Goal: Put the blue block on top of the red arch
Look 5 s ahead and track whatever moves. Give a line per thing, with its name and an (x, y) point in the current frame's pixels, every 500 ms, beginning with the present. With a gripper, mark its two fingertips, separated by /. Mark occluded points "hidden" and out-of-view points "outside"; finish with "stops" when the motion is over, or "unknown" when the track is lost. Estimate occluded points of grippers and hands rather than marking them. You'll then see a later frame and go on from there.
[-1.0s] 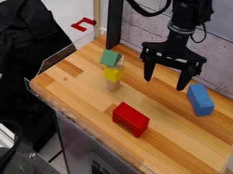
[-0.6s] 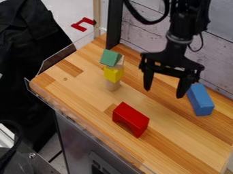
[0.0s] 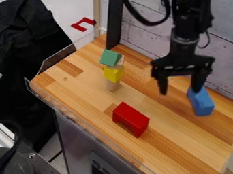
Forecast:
blue rectangular block: (201, 100) (201, 100) (201, 100) (201, 100) (200, 100) (198, 100) (188, 97) (173, 89) (159, 92) (146, 98) (135, 100)
black robot gripper: (163, 94)/(196, 92) (179, 81)/(210, 77) (188, 88)/(218, 85) (190, 97)/(220, 96) (188, 104)/(216, 103) (185, 110)/(211, 108) (178, 109)/(199, 107) (165, 101)/(185, 96) (153, 105)/(173, 97) (142, 111)/(161, 102) (136, 114)/(153, 104)

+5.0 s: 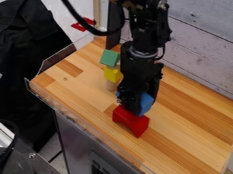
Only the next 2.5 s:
blue rectangular block: (135, 100) (134, 100) (132, 106) (133, 107) (134, 108) (134, 108)
black robot gripper: (136, 114)/(153, 104) (138, 116)/(152, 102) (135, 123)/(150, 108) (137, 124)/(153, 107) (138, 126)/(155, 106) (144, 91)/(165, 75)

